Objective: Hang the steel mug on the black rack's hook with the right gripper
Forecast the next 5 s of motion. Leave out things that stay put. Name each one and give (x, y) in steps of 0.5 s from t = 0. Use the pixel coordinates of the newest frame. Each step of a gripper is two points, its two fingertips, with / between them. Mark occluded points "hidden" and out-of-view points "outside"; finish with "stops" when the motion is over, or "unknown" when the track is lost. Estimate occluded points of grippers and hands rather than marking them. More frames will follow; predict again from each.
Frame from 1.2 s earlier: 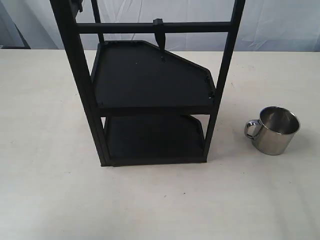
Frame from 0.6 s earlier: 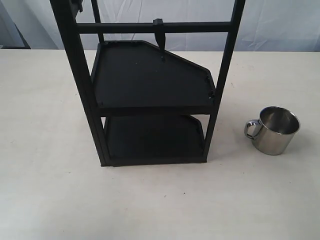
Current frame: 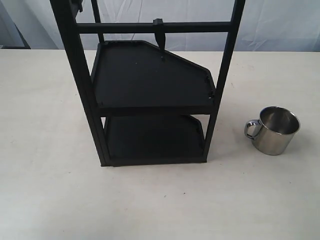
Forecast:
steel mug: (274, 130) (274, 130) (274, 130) (278, 128) (278, 135) (250, 140) (219, 128) (196, 108) (177, 93) (172, 93) (168, 93)
robot's right gripper: outside outside (309, 102)/outside (288, 119)/(311, 126) (294, 124)/(295, 125) (295, 136)/(297, 137) (218, 124)/(219, 125) (195, 111)/(196, 114) (202, 112)/(202, 114) (202, 102)/(214, 127) (205, 97)/(219, 127)

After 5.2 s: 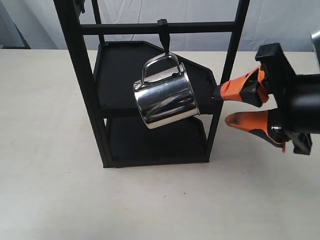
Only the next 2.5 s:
robot's right gripper: (215, 90)/(230, 118) (267, 105)/(267, 105) outside outside outside outside

